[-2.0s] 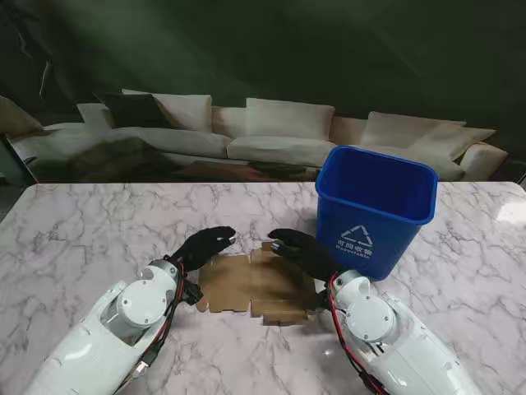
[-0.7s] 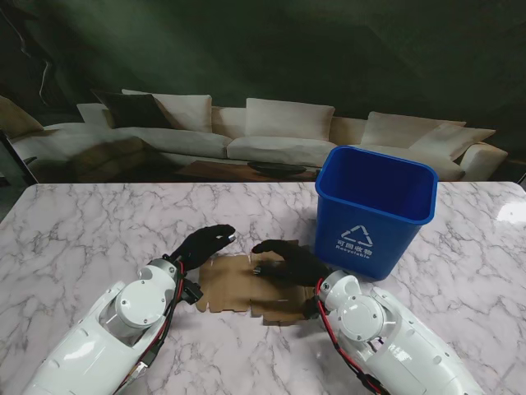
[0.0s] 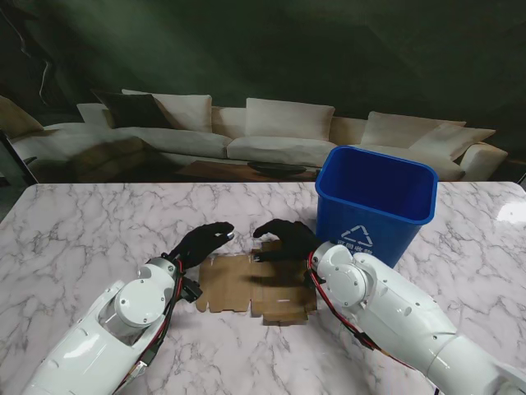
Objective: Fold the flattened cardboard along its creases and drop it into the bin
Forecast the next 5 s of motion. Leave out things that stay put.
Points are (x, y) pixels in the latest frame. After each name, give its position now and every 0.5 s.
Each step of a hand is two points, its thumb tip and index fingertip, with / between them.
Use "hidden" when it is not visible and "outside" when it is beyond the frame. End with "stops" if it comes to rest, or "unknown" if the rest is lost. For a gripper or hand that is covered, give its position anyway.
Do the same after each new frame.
brown flattened cardboard: (259, 283) (259, 283) (256, 287) (251, 286) (247, 281) (243, 281) stops
left hand: (232, 235)/(233, 227) (234, 238)/(235, 230) (234, 238)/(235, 230) (234, 238)/(235, 230) (229, 234)/(230, 225) (228, 232)/(228, 224) (228, 232)/(229, 224) (226, 231)/(228, 223) (221, 229)/(222, 221) (214, 226)/(213, 219) (218, 221)/(216, 216)
right hand: (255, 258)/(254, 235) (263, 260)/(263, 233) (266, 261)/(260, 235) (270, 258)/(256, 244) (271, 258)/(262, 251) (274, 263)/(270, 253) (250, 262)/(256, 237) (246, 292)/(245, 261) (253, 326)/(247, 307) stops

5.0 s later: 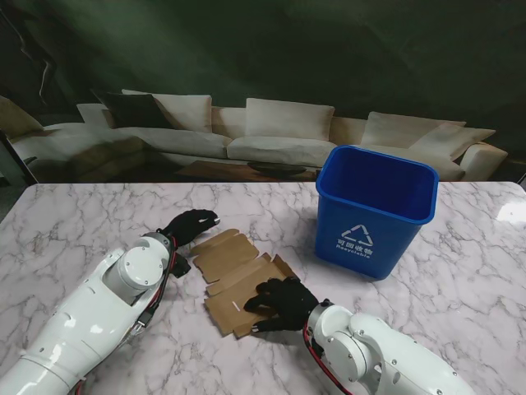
brown flattened cardboard: (242, 282) (242, 282) (242, 281) (246, 282) (246, 284) (247, 282) (248, 281) (250, 286) (253, 286) stops
left hand: (218, 221)/(216, 216) (222, 232)/(219, 227) (224, 235)/(222, 230) (237, 239)/(237, 235) (246, 241)/(246, 236) (248, 232)/(250, 225) (254, 228)/(257, 216) (265, 246)/(273, 239) (260, 263)/(268, 258) (256, 274)/(264, 273) (246, 281)/(255, 280)
right hand: (252, 328)/(245, 308) (251, 328)/(244, 307) (251, 326)/(244, 306) (250, 324)/(243, 304) (249, 324)/(243, 304) (249, 323)/(242, 303) (249, 323)/(242, 302) (249, 320)/(243, 300) (252, 318)/(248, 295) (255, 318)/(250, 295) (256, 317)/(257, 301)

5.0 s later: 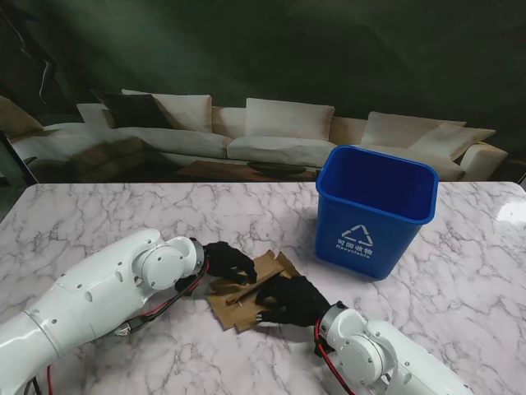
brown flattened cardboard: (253, 290) (252, 290) (251, 287) (246, 284) (246, 284) (247, 283) (246, 282) (244, 281) (242, 279) (240, 278) (238, 276)
left hand: (245, 281)/(254, 281) (245, 281)/(254, 281) (243, 280)/(252, 280) (240, 278)/(247, 276) (240, 279)/(247, 276) (241, 279)/(247, 276) (241, 273)/(247, 264) (243, 266)/(248, 248) (245, 264)/(245, 245) (245, 260)/(243, 241) (244, 254)/(239, 235)
right hand: (256, 317)/(257, 301) (254, 314)/(254, 293) (258, 327)/(253, 303) (258, 330)/(257, 311) (258, 326)/(256, 307) (253, 330)/(247, 308) (253, 333)/(249, 312) (251, 331)/(247, 311) (249, 329)/(245, 309) (248, 327)/(243, 307) (248, 325)/(242, 303)

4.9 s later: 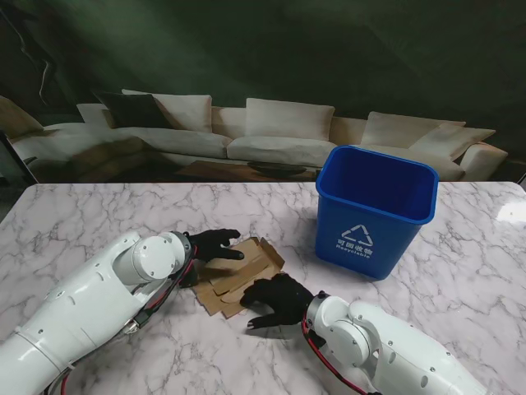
brown flattened cardboard: (238, 276) (238, 276) (238, 276) (238, 275) (237, 271) (233, 254) (230, 236) (236, 233) (241, 234) (245, 235) (246, 237)
left hand: (242, 256)/(239, 235) (247, 248)/(240, 234) (244, 262)/(241, 242) (235, 264)/(238, 243) (234, 257)/(238, 239) (227, 240)/(232, 222) (220, 222)/(226, 204) (224, 220)/(228, 202) (229, 222)/(233, 204) (231, 224)/(236, 205) (233, 225)/(237, 207)
right hand: (248, 325)/(242, 304) (248, 325)/(242, 303) (247, 324)/(241, 303) (248, 323)/(241, 302) (249, 323)/(243, 301) (251, 318)/(252, 299) (255, 314)/(262, 295) (252, 296)/(263, 273) (246, 276)/(262, 250) (244, 262)/(265, 240) (238, 257)/(263, 236)

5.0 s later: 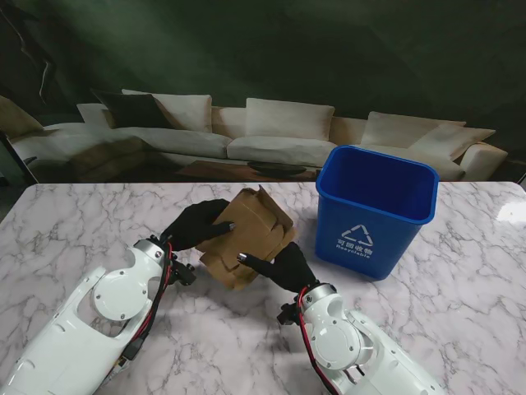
brown flattened cardboard: (246, 237) (250, 239) (255, 235) (262, 211) (311, 158) (354, 144) (361, 165) (363, 192) (364, 207) stops
right hand: (238, 257)/(263, 236) (247, 250)/(264, 230) (255, 240)/(267, 221) (267, 215)/(278, 197) (314, 162)/(329, 141) (357, 146)/(373, 124) (369, 159)/(381, 136) (364, 162)/(370, 134) (335, 163)/(332, 131) (266, 201)/(252, 166) (242, 242)/(233, 216)

